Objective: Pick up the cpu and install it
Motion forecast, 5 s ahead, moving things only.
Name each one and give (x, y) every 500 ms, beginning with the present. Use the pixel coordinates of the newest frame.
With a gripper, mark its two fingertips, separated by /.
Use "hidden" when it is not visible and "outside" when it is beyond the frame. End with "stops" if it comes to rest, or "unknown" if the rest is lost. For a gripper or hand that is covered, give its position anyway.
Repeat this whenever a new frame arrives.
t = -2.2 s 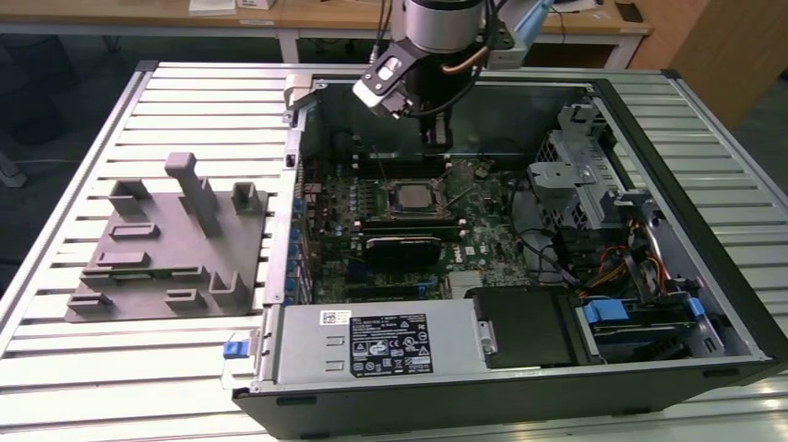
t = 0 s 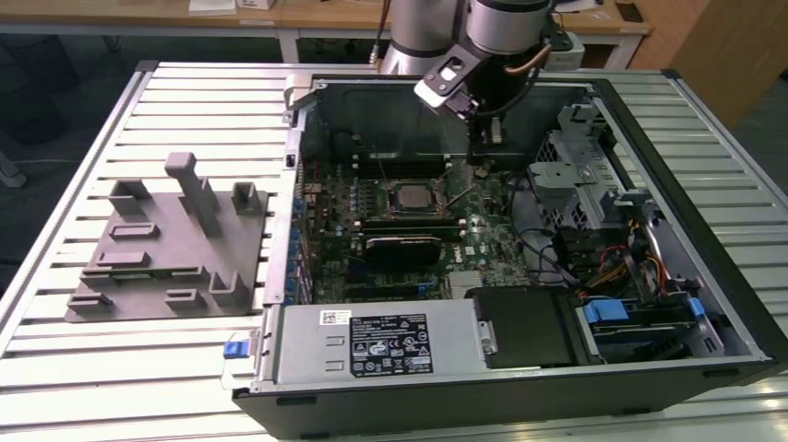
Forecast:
gripper: (475, 163)/(475, 163) (483, 164)/(483, 164) (486, 167)/(486, 167) (488, 170)/(487, 170) (486, 173)/(486, 173) (484, 176)/(484, 175) (483, 177)/(483, 177) (479, 177)/(479, 177) (475, 178)/(475, 177) (471, 178)/(470, 177) (466, 178)/(465, 178)

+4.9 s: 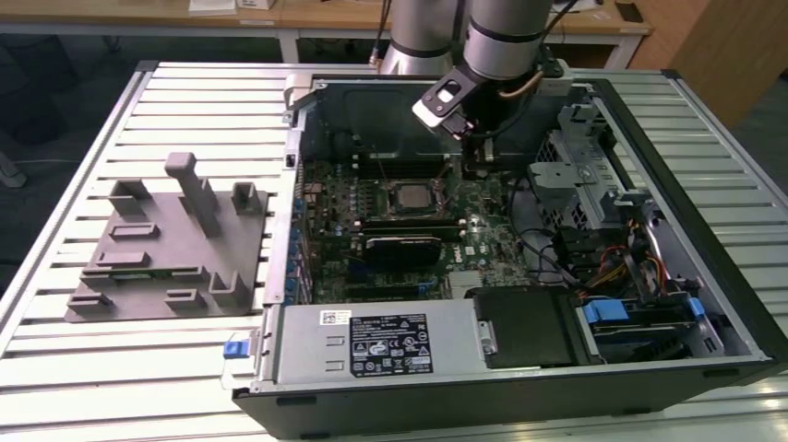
metal CPU socket lever: (456, 193) (453, 192) (450, 190) (447, 189) (445, 189) (443, 189) (441, 189) (440, 189) (435, 190) stops
gripper: (467, 178)/(466, 178) (460, 178)/(460, 178) (456, 179)/(455, 178) (451, 179)/(451, 179) (448, 180)/(448, 179) (448, 180)/(448, 180) (445, 181)/(444, 180) (436, 185)/(436, 185) (428, 187)/(428, 187) (420, 188)/(420, 188) (420, 188)/(420, 188)

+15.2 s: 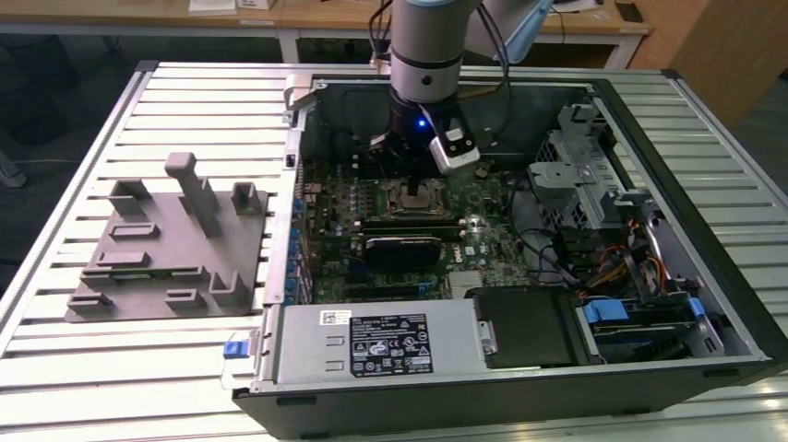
metal CPU socket lever: (426, 196) (424, 198) (422, 200) (420, 203) (418, 204) stops
gripper: (414, 192)/(413, 192) (409, 193)/(408, 193) (405, 194)/(404, 194) (402, 195)/(401, 195) (399, 196)/(399, 196) stops

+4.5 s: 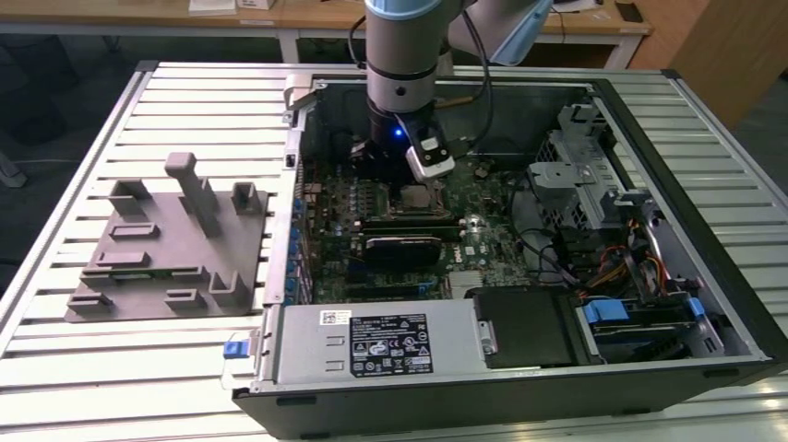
gripper: (395, 198)/(395, 198) (395, 197)/(395, 197) (396, 196)/(395, 196) (396, 196)/(395, 196) (396, 193)/(396, 193) (396, 188)/(396, 188) (397, 188)/(396, 188) (402, 188)/(402, 188) (412, 187)/(411, 187) (418, 187)/(417, 187) (419, 187)/(418, 187)

